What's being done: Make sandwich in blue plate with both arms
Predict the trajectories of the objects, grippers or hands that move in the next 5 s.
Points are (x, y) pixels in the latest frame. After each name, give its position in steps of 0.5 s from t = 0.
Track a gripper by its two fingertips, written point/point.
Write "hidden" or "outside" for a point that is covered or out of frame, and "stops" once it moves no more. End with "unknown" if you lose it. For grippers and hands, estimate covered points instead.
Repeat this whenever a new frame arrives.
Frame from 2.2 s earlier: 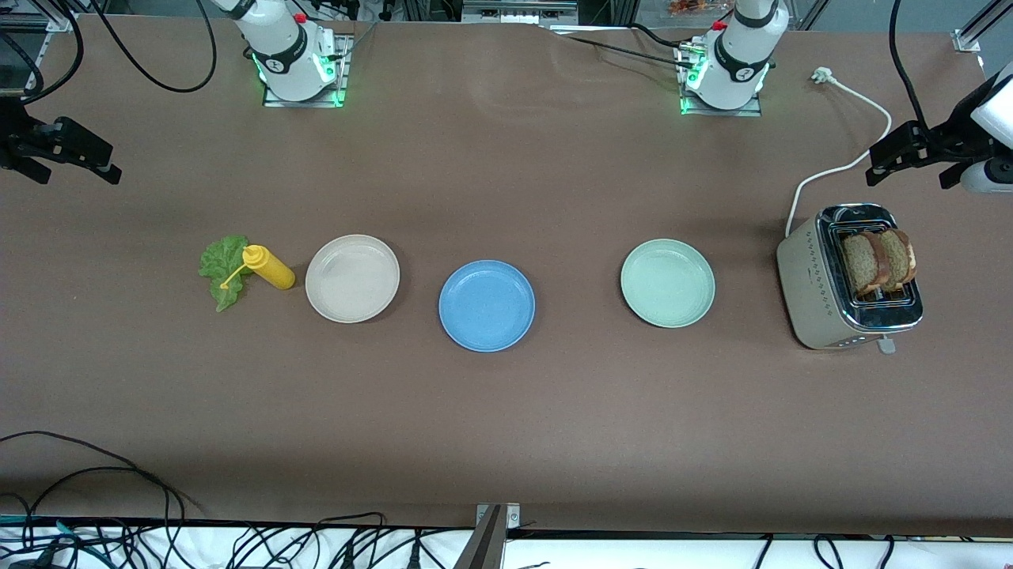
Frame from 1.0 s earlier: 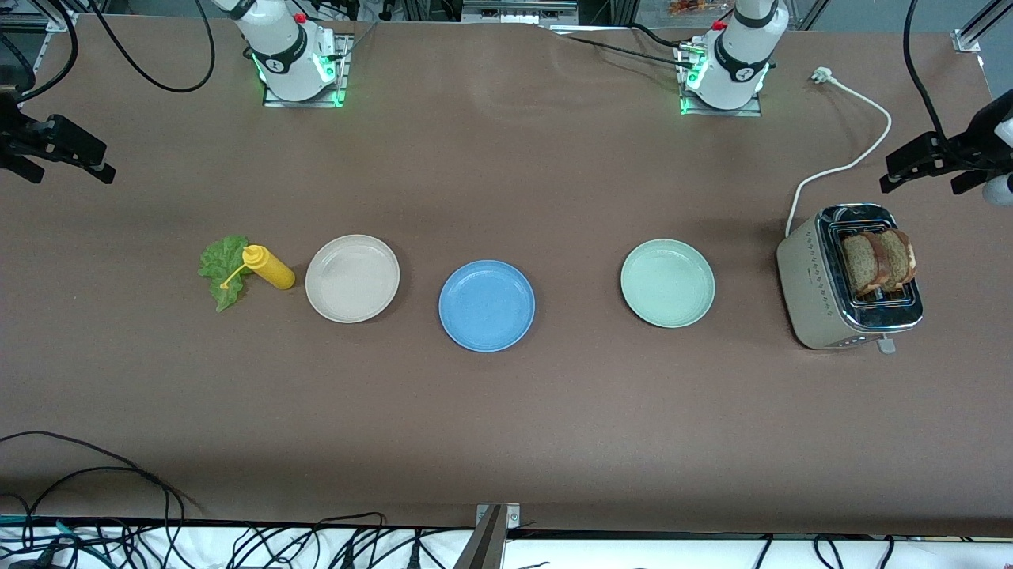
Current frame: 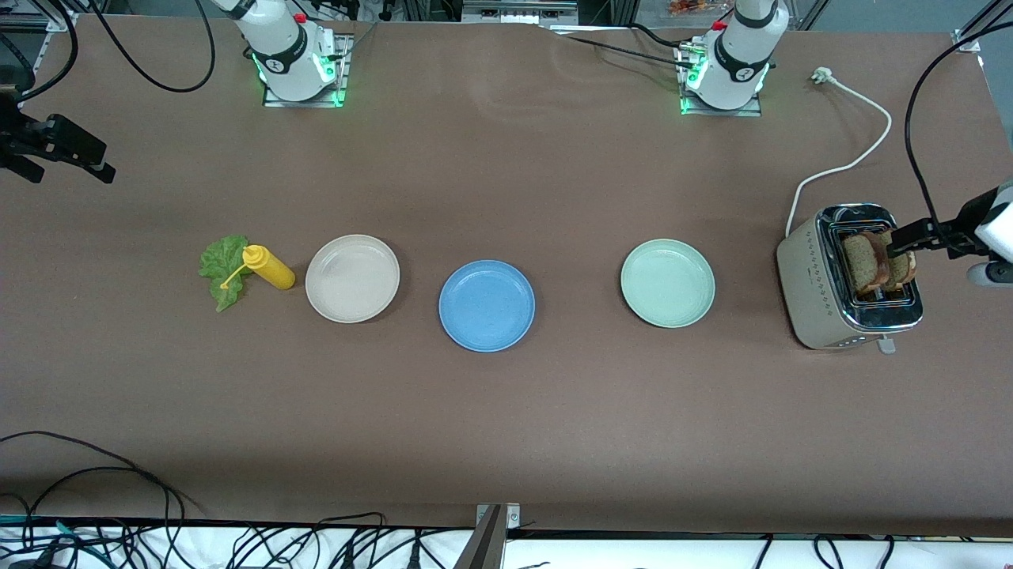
toasted bread slice: (858, 264) (858, 264) (858, 264) (858, 264) (862, 265) (872, 265) (869, 257) (844, 249) (749, 243) (643, 236) (577, 242)
robot's left gripper: (890, 252)/(946, 253) (860, 262)/(910, 263) (849, 264)/(894, 264) (853, 265)/(884, 265) (864, 265)/(871, 265) (886, 264)/(893, 264) (908, 244)/(914, 244) (860, 231)/(867, 232) (764, 224)/(769, 226) (656, 209)/(661, 211) (565, 231)/(570, 233)

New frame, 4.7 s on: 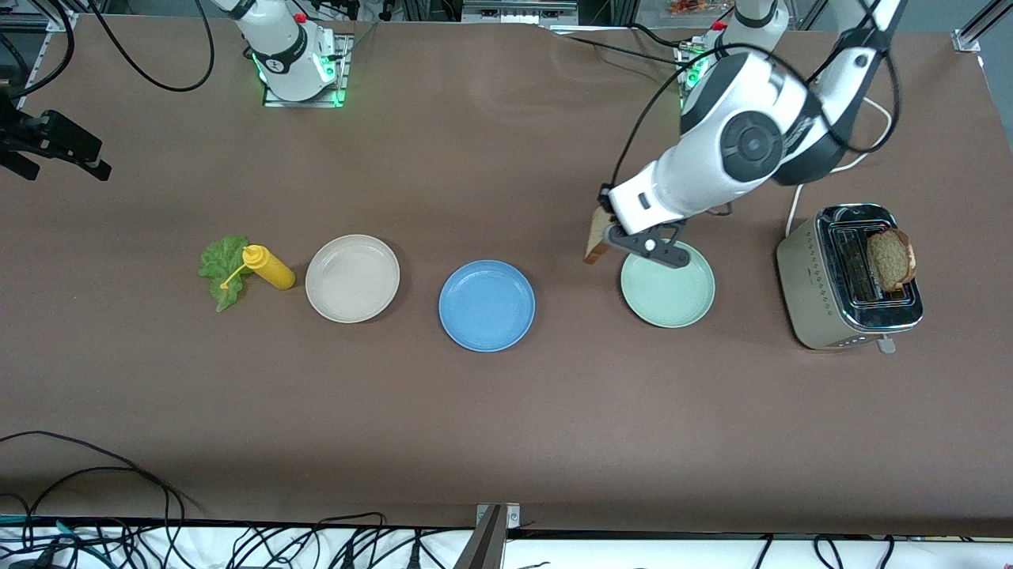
toasted bread slice: (598, 232) (559, 251) (519, 271) (481, 290) (478, 299) (473, 302) (489, 306) stops
robot's left gripper: (616, 215)/(620, 217) (530, 245)/(535, 246) (490, 266)/(495, 267) (487, 284)/(491, 284) (486, 296)/(490, 296) (478, 294)/(489, 296) (480, 303)/(516, 309) (535, 283)/(578, 291) (663, 251)/(715, 261) (747, 235)/(809, 244) (822, 201)/(889, 210)
robot's right gripper: (37, 174)/(104, 175) (33, 172)/(101, 173) (36, 172)/(104, 172) (64, 171)/(131, 168) (87, 166)/(150, 163) (112, 167)/(173, 162) (110, 180)/(171, 175) (76, 213)/(142, 212) (77, 226)/(140, 229) (89, 237)/(145, 239) (108, 272)/(152, 269)

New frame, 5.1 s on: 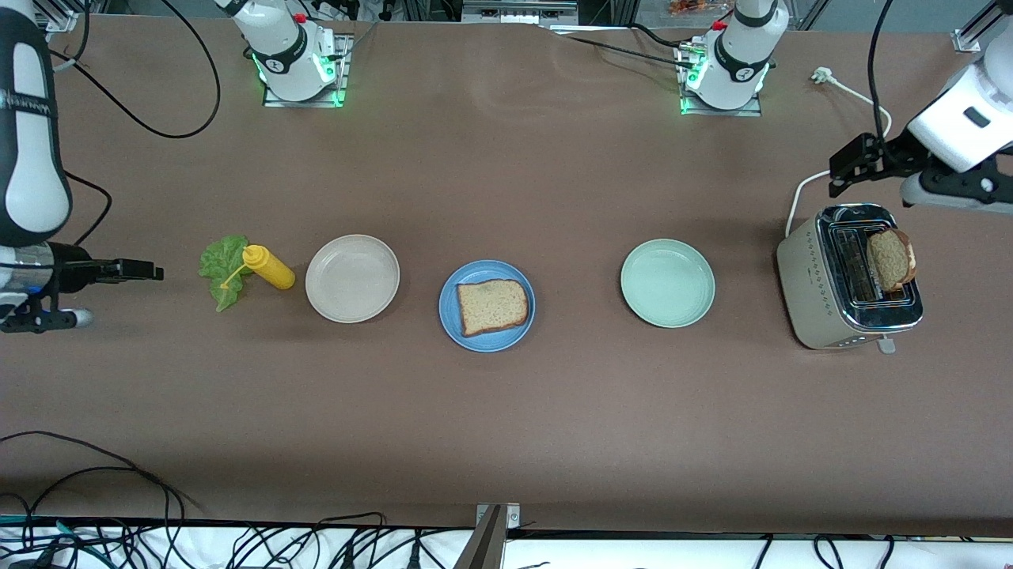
green lettuce leaf: (225, 269) (225, 269) (223, 268) (214, 267) (205, 264) (200, 246) (201, 231) (309, 254) (417, 278) (497, 296) (495, 302)
robot's left gripper: (832, 191)/(900, 200) (842, 176)/(911, 184) (852, 177)/(921, 185) (861, 177)/(927, 184) (863, 177)/(930, 184) (864, 177)/(931, 185) (864, 179)/(930, 187) (865, 187)/(931, 195) stops
robot's right gripper: (116, 277)/(158, 274) (169, 290)/(199, 288) (199, 283)/(219, 282) (214, 281)/(215, 280) (186, 274)/(187, 273) (134, 244)/(136, 244) (187, 243)/(189, 244) (297, 281)/(299, 282) (430, 310)/(431, 311) (473, 304)/(474, 305) (469, 303)/(480, 321)

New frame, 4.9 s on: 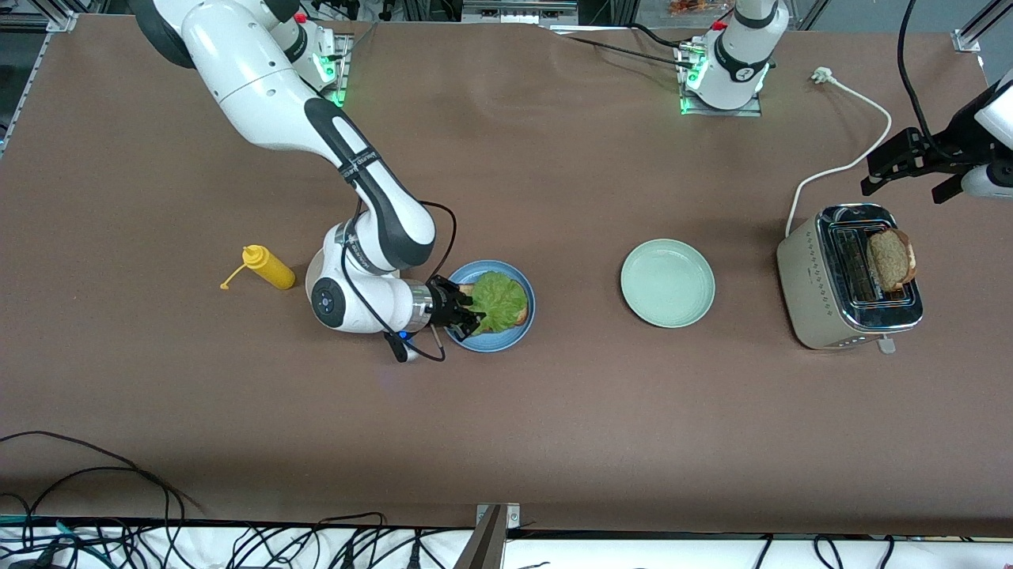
robot's left gripper: (865, 189)/(931, 196) (865, 189)/(931, 196) (871, 188)/(937, 193) (894, 196)/(956, 200) (896, 208)/(956, 212) (891, 208)/(952, 214) stops
robot's right gripper: (473, 303)/(481, 317) (419, 297)/(449, 327) (311, 296)/(357, 317) (236, 282)/(294, 284) (193, 281)/(242, 260) (158, 278)/(186, 239) (165, 275)/(172, 229) (217, 292)/(216, 249) (243, 297)/(242, 255) (271, 290)/(268, 248) (284, 278)/(282, 257)

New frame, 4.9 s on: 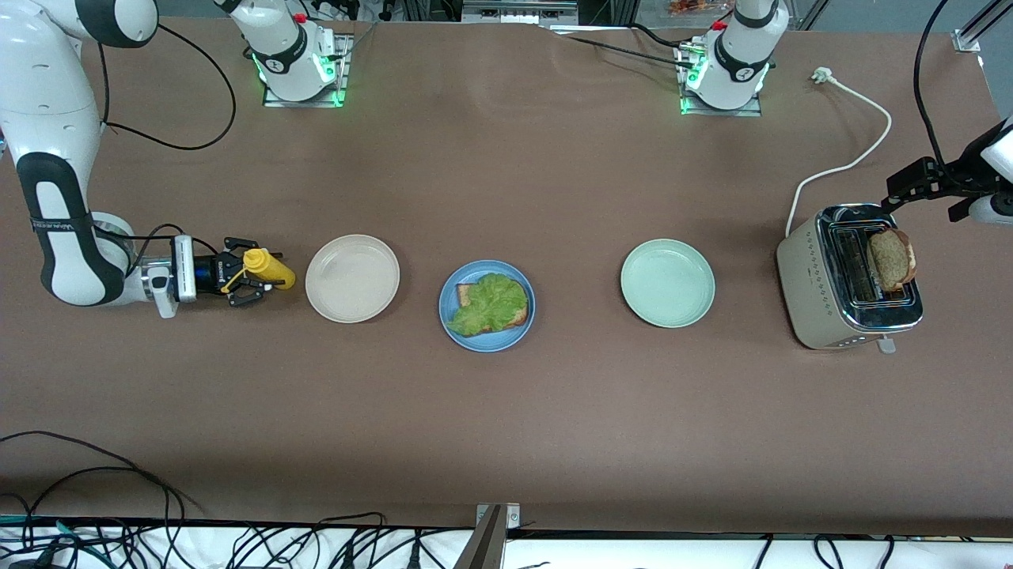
yellow mustard bottle: (269, 267) (254, 265) (246, 273) (263, 287) (331, 290) (389, 273) (397, 273) (404, 273) (408, 274) (395, 279) (383, 284)
robot's right gripper: (284, 281)/(281, 255) (278, 270)/(277, 260) (255, 271)/(254, 261) (267, 287)/(269, 277) (322, 291)/(326, 281) (390, 278)/(394, 268) (401, 276)/(403, 267) (402, 282)/(402, 278) (400, 285)/(401, 281) (384, 282)/(387, 278) (377, 283)/(380, 278)

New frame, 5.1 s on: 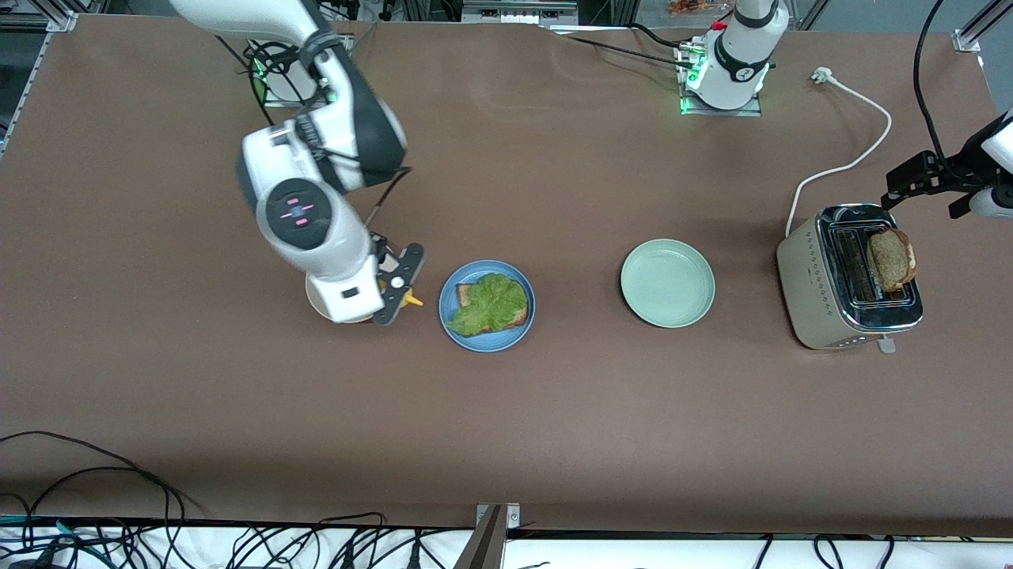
toasted bread slice: (886, 261) (886, 261) (886, 261) (886, 261) (886, 261) (886, 261) (890, 262) (904, 261) (897, 250) (799, 240) (663, 251)
yellow mustard bottle: (377, 289) (343, 295) (281, 279) (262, 267) (248, 256) (263, 259) (273, 262) stops
robot's left gripper: (886, 204)/(949, 212) (901, 213)/(965, 217) (908, 235)/(968, 239) (899, 260)/(951, 262) (887, 261)/(927, 261) (882, 258)/(916, 258) (896, 261)/(903, 261) (932, 259)/(940, 259) (931, 231)/(937, 231) (814, 219)/(820, 220) (675, 227)/(680, 228)
robot's right gripper: (368, 287)/(371, 281) (334, 299)/(335, 293) (290, 283)/(289, 277) (250, 269)/(250, 266) (264, 253)/(263, 251) (285, 253)/(284, 251) (285, 261)/(284, 258) (282, 274)/(274, 252) (250, 289)/(240, 251) (205, 300)/(198, 258) (166, 304)/(167, 264)

